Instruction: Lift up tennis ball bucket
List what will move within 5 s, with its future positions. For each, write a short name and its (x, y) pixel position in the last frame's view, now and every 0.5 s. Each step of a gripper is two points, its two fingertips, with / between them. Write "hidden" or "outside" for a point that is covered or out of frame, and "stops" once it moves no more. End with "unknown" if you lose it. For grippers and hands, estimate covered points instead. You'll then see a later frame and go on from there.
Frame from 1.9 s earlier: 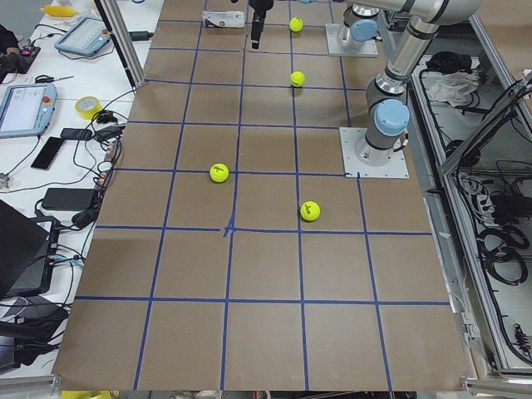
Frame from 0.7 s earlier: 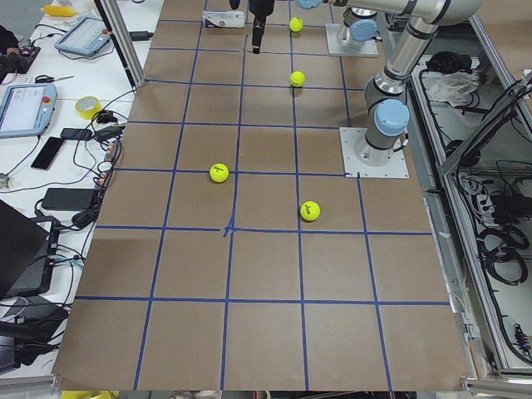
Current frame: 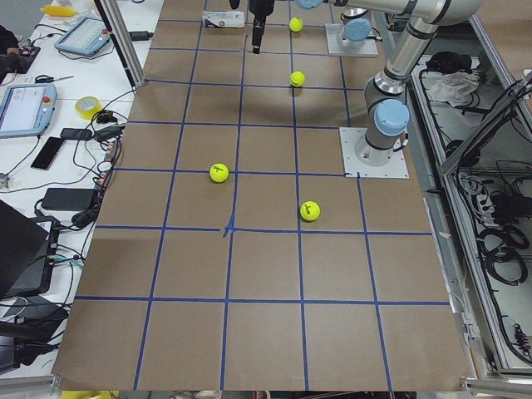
clear tennis ball can with white label: (224, 19) (224, 19) (224, 19) (225, 19) (225, 19) (227, 20) (230, 24) (234, 28) (239, 34) (242, 43) (237, 43)
robot's right gripper: outside (206, 9)/outside (205, 23)/(206, 12) (208, 29)/(209, 18) (210, 28)/(211, 18) (211, 28)/(211, 19) (209, 23)/(211, 14) (216, 29)/(220, 21) (221, 39)/(226, 31) (226, 53)/(227, 44) (226, 57)/(218, 48)

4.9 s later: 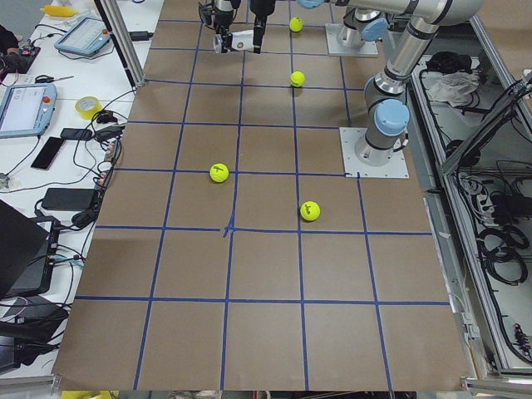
clear tennis ball can with white label: (237, 41) (234, 59) (235, 70) (236, 78) (237, 84) (234, 86) (229, 86) stops
robot's left gripper: (257, 54)/(260, 37) (257, 54)/(260, 37) (257, 54)/(260, 37) (257, 54)/(260, 37) (257, 54)/(260, 37) (257, 54)/(260, 37) (257, 54)/(260, 38) (260, 57)/(262, 40) (247, 75)/(250, 58) (227, 92)/(230, 72) (223, 101)/(223, 80)
robot's right gripper: (226, 56)/(219, 47) (233, 72)/(219, 66) (241, 87)/(226, 84) (243, 91)/(227, 90) (246, 95)/(227, 92) (247, 96)/(227, 93) (236, 78)/(216, 72) (221, 50)/(203, 41) (215, 26)/(202, 15) (218, 8)/outside outside

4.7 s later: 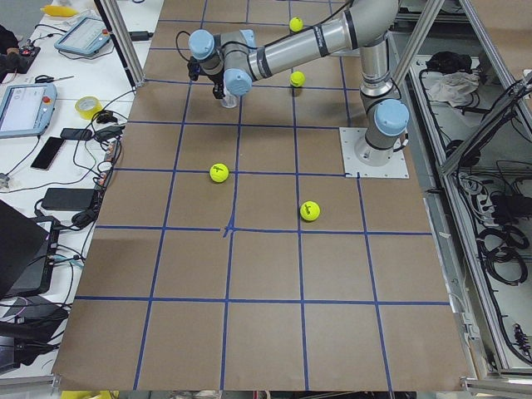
clear tennis ball can with white label: (229, 86) (229, 85) (229, 85) (229, 85) hidden hidden (208, 73) (213, 75) (215, 78) (212, 79) (209, 81)
robot's left gripper: (224, 95)/(226, 75) (224, 101)/(222, 81) (228, 102)/(226, 82) (230, 98)/(227, 80) (228, 82)/(228, 81) (228, 65)/(228, 65) (212, 56)/(212, 56) (215, 61)/(215, 61) (216, 62)/(216, 62) (215, 66)/(215, 66) (215, 67)/(217, 63)
robot's right gripper: (220, 1)/outside outside outside outside outside stops

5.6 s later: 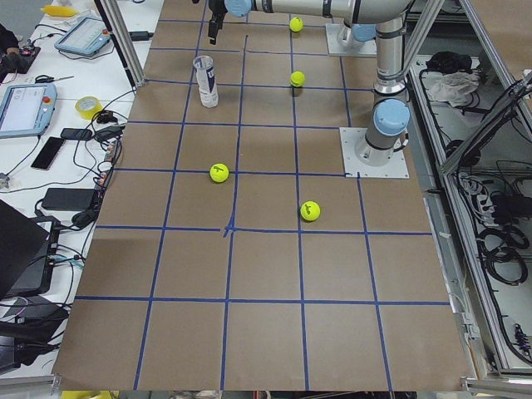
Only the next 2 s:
robot's left gripper: (213, 45)/(219, 31) (234, 38)/(239, 23) (252, 51)/(255, 35) stops

